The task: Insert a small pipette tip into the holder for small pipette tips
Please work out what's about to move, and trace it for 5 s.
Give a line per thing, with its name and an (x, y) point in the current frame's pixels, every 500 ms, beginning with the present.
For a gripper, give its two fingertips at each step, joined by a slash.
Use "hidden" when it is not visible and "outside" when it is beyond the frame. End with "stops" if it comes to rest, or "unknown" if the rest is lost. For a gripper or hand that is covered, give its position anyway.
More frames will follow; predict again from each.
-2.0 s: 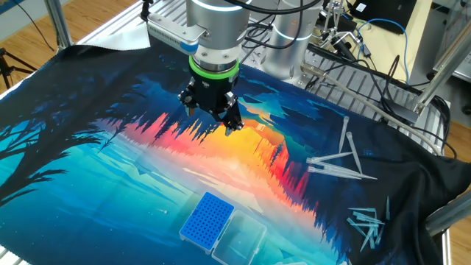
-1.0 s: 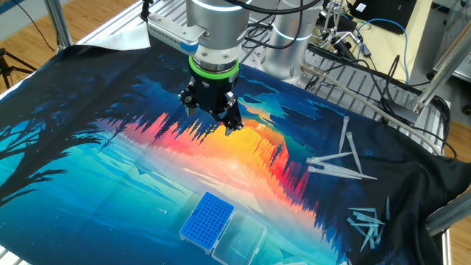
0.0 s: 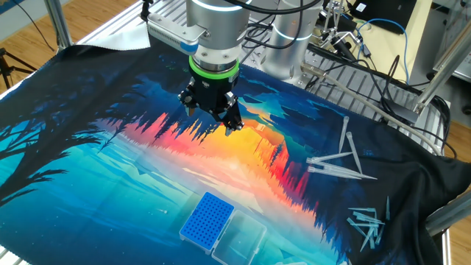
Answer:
gripper: (228, 132)/(192, 113) (226, 132)/(193, 114) (218, 132)/(204, 119) (214, 128)/(211, 122) (214, 128)/(212, 122) (214, 128)/(212, 122) (212, 130)/(211, 125) (207, 133)/(207, 133) (202, 139)/(202, 139) (196, 144)/(196, 144) (190, 150)/(190, 150)

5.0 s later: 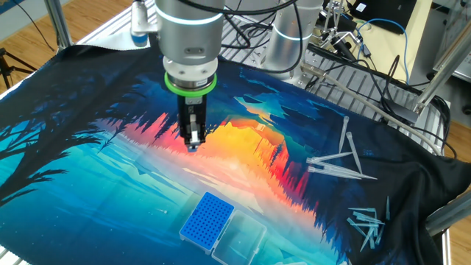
gripper: (190, 150)/(190, 150) (183, 158)/(183, 158) (181, 165)/(181, 165) (181, 165)/(181, 165) (181, 165)/(181, 165) (182, 165)/(182, 165) (182, 167)/(182, 167) (173, 174)/(173, 174) (170, 177)/(170, 177) (167, 182)/(167, 182) (167, 185)/(167, 185)

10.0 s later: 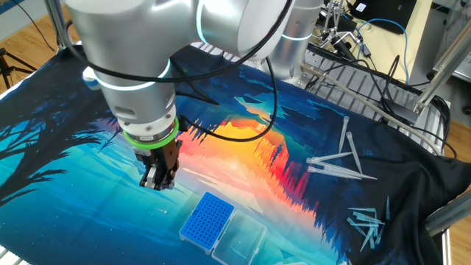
gripper: (168, 185)/(168, 185) (167, 189)/(167, 189) (166, 191)/(166, 191) (164, 194)/(164, 194) (163, 197)/(163, 197) (162, 201)/(162, 201) (162, 204)/(162, 204) (160, 207)/(160, 207) (159, 208)/(159, 208) (160, 208)/(160, 208) (164, 204)/(164, 204)

